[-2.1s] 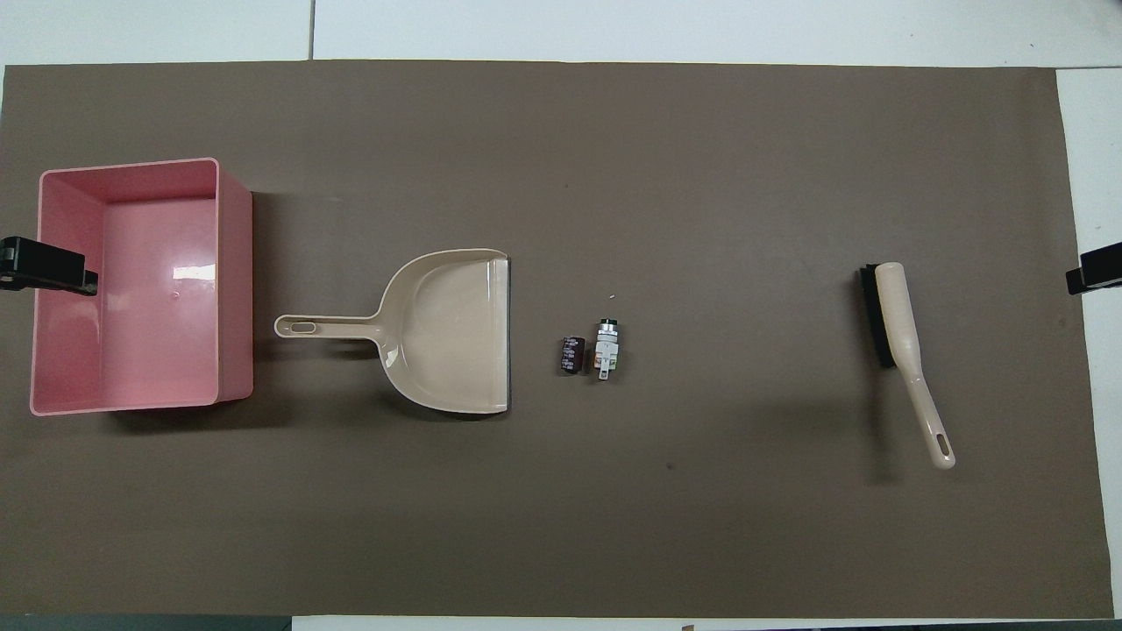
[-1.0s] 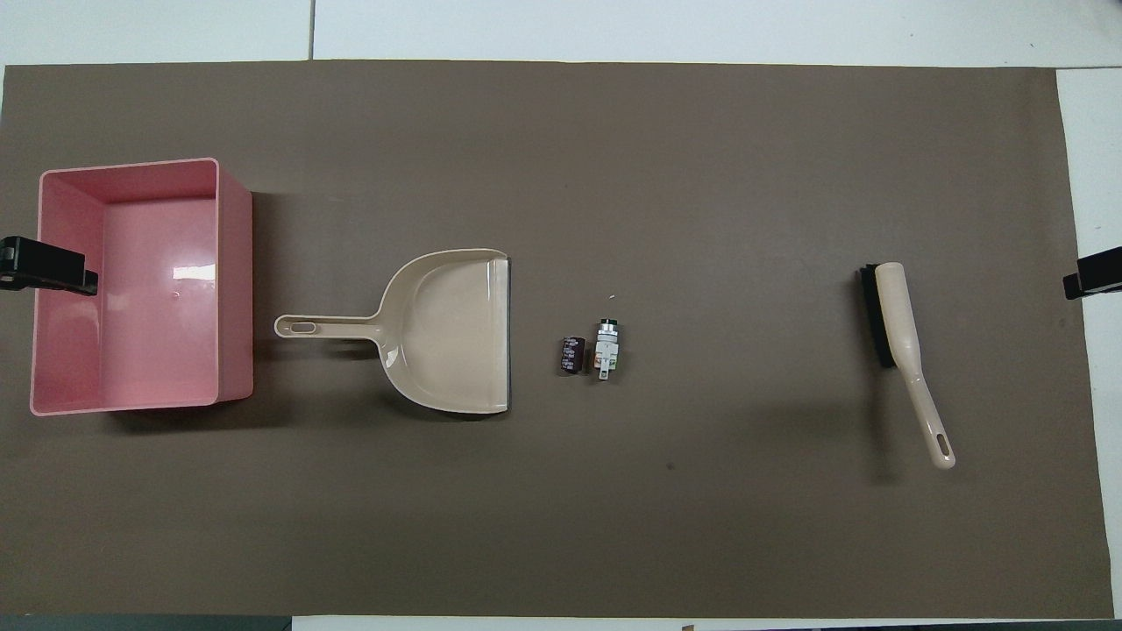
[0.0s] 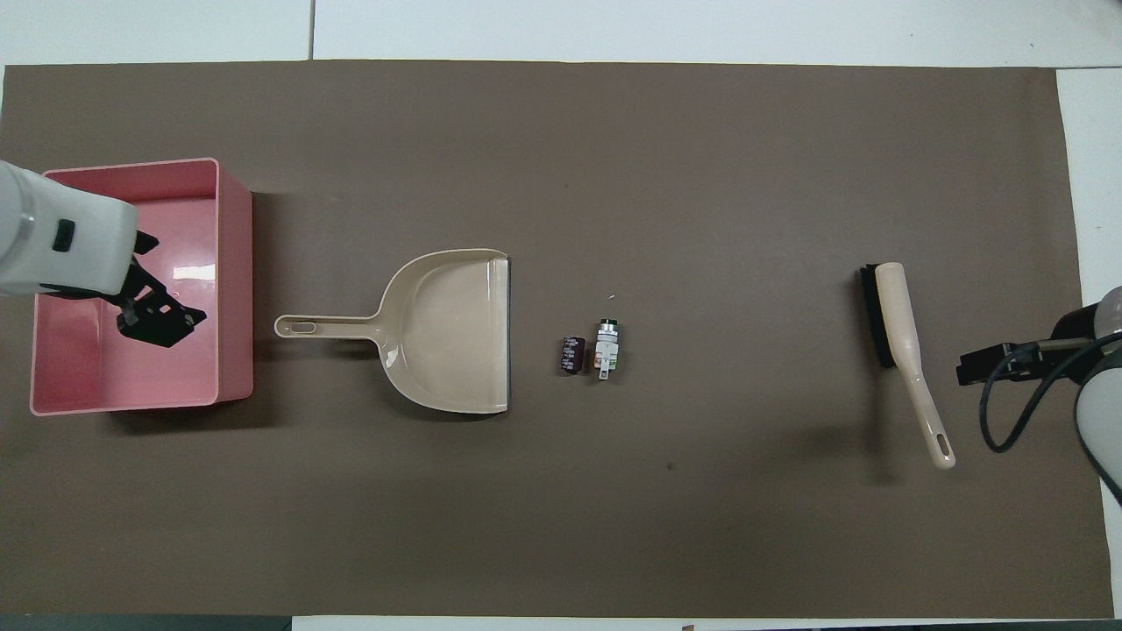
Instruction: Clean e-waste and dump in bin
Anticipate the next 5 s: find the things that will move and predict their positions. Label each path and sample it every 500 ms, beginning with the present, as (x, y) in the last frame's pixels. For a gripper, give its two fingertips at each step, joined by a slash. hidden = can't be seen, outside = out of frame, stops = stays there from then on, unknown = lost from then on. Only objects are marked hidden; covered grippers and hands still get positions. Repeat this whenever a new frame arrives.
beige dustpan: (431, 330) (431, 330) (431, 330) (431, 330) (431, 330) (431, 330) (431, 330) (435, 323) (454, 339) (471, 362) (480, 374)
beige hand brush with black bristles: (903, 349) (903, 349) (903, 349) (903, 349) (903, 349) (903, 349) (903, 349) (901, 347) (883, 344) (831, 342) (783, 358)
robot's left gripper: (192, 315)/(148, 246) (302, 331)/(287, 260) (346, 337)/(337, 273) (352, 355)/(345, 293) (354, 358)/(347, 297) (366, 358)/(359, 298) (368, 354)/(360, 303) (368, 340)/(365, 317) (386, 352)/(384, 329) (406, 369)/(406, 345) (414, 382)/(414, 357)
robot's right gripper: (1043, 370)/(965, 374) (982, 389)/(914, 396) (977, 392)/(921, 399) (961, 391)/(909, 397) (949, 396)/(903, 404) (942, 398)/(906, 403) (938, 399)/(908, 403) (928, 399)/(911, 402) (911, 396)/(894, 399) (850, 391)/(832, 394) (806, 416)/(788, 417)

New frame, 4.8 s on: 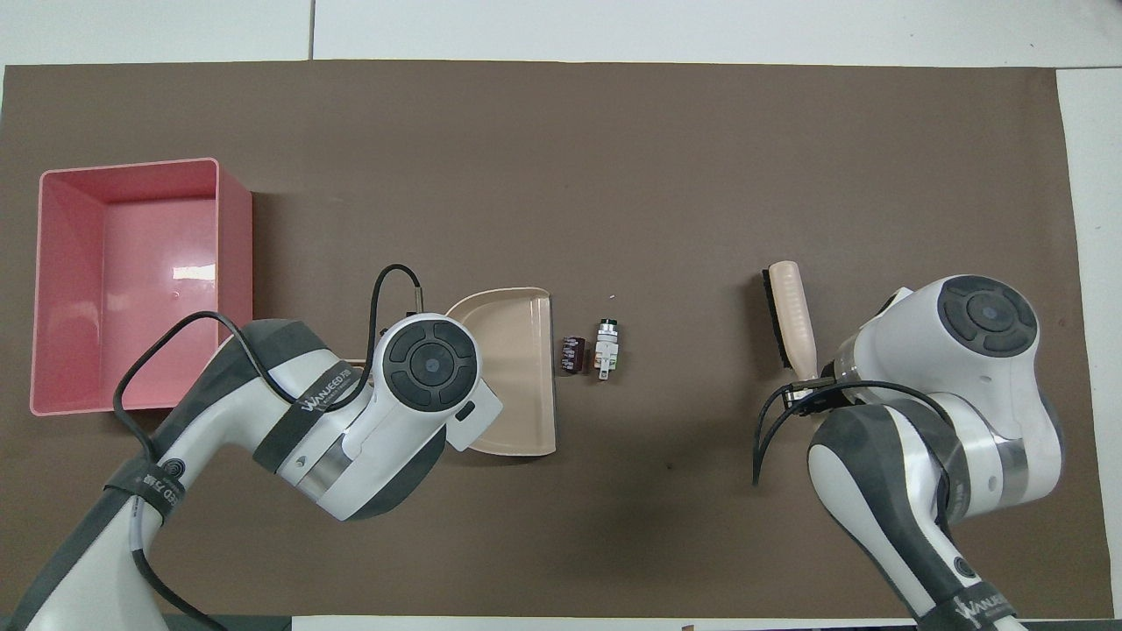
beige hand brush with black bristles: (801, 349) (762, 366) (728, 361) (702, 369) (676, 377) (657, 381) (647, 383) (626, 385) (594, 376) (571, 382) (560, 389)
dark cylindrical capacitor: (572, 354) (572, 354) (572, 354) (572, 354) (572, 354) (572, 354) (572, 354) (570, 354) (551, 353) (518, 359) (510, 360)
grey and green push-button switch: (607, 349) (607, 349) (607, 349) (607, 349) (607, 349) (607, 349) (607, 349) (600, 348) (571, 340) (546, 344) (535, 344)
robot's right gripper: (822, 404)/(804, 406) (782, 427)/(763, 428) (746, 421)/(727, 422) (719, 430)/(701, 431) (690, 436)/(672, 438) (674, 437)/(657, 439) (664, 441)/(647, 442) (638, 441)/(620, 442) (605, 431)/(588, 431) (578, 440)/(560, 440) (557, 453)/(539, 452)

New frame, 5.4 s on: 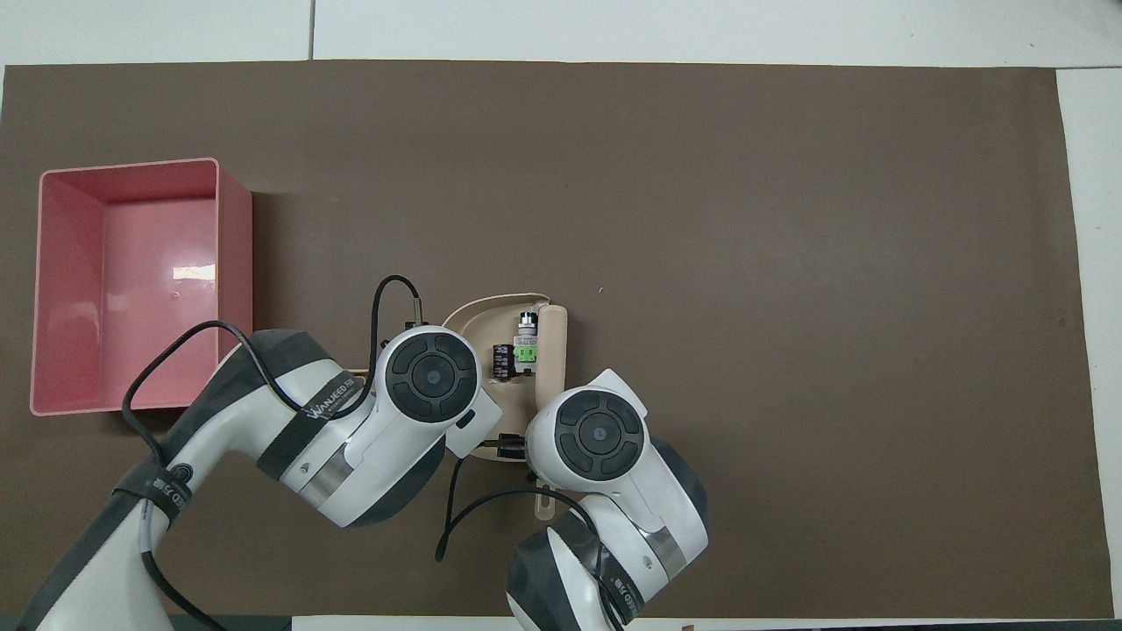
beige dustpan: (480, 377) (480, 377) (478, 373) (449, 360) (365, 330) (195, 291) (40, 281) (39, 283) (56, 295) (54, 303) (105, 306)
beige hand brush with black bristles: (550, 394) (571, 387) (624, 364) (741, 327) (862, 310) (920, 320) (917, 324) (914, 324) (909, 333) stops
dark cylindrical capacitor: (503, 361) (503, 360) (500, 355) (469, 342) (368, 313) (180, 280) hidden (49, 273) (158, 336) (194, 378) (199, 386)
grey and green push-button switch: (526, 344) (527, 344) (526, 341) (502, 327) (416, 294) (244, 251) (71, 239) (78, 243) (180, 227) (202, 225) (202, 226)
robot's left gripper: (412, 388)/(412, 364) (411, 384)/(411, 361) (409, 376)/(410, 352) (387, 365)/(389, 341) (289, 338)/(290, 312) (114, 303)/(113, 274) outside outside outside outside outside
robot's right gripper: (556, 451)/(539, 450) (577, 447)/(559, 446) (635, 425)/(616, 426) (758, 379)/(740, 382) (905, 363)/(888, 367) (949, 376)/(932, 379) (944, 378)/(926, 379) (940, 377)/(922, 378) (957, 375)/(908, 378) (985, 354)/(917, 359) (1035, 328)/(955, 332)

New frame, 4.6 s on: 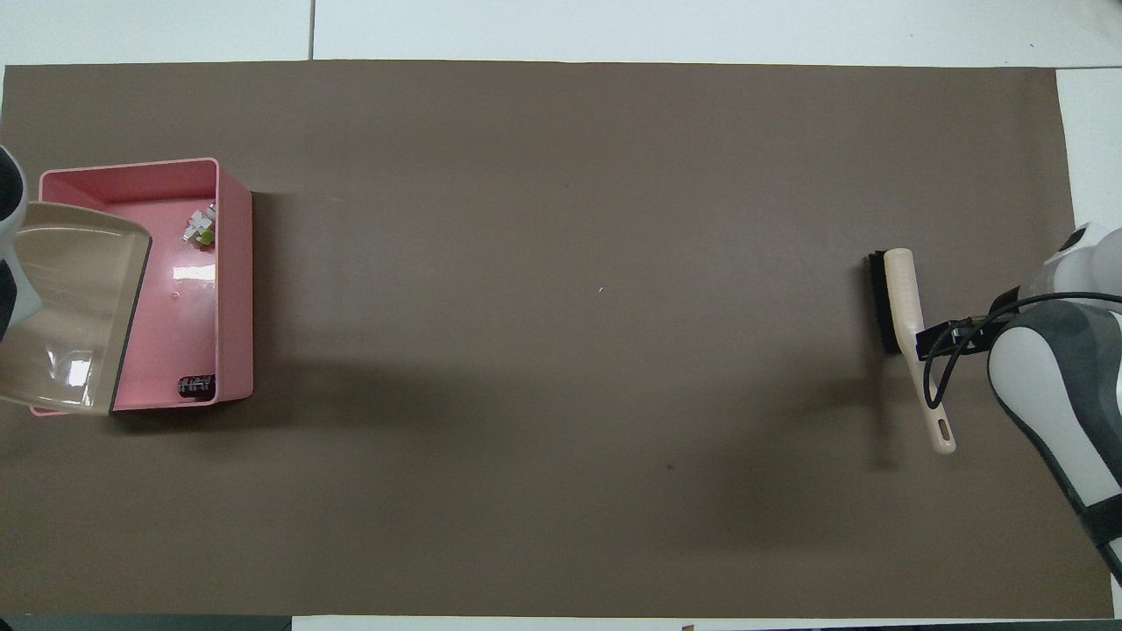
beige dustpan: (53, 305) (121, 307) (309, 337) (424, 357) (443, 358) (434, 352) stops
robot's left gripper: outside outside (206, 319)/(213, 292) (358, 352)/(363, 328) (369, 351)/(372, 328) (359, 350)/(361, 327) (358, 356)/(359, 328) (342, 368)/(320, 305) (255, 361)/(187, 329) (159, 289)/(75, 282) (82, 267)/outside
robot's right gripper: (995, 344)/(925, 350) (1056, 322)/(972, 325) outside/(1039, 303) outside/(1031, 294) outside/(1043, 290) outside/(1048, 293) stops

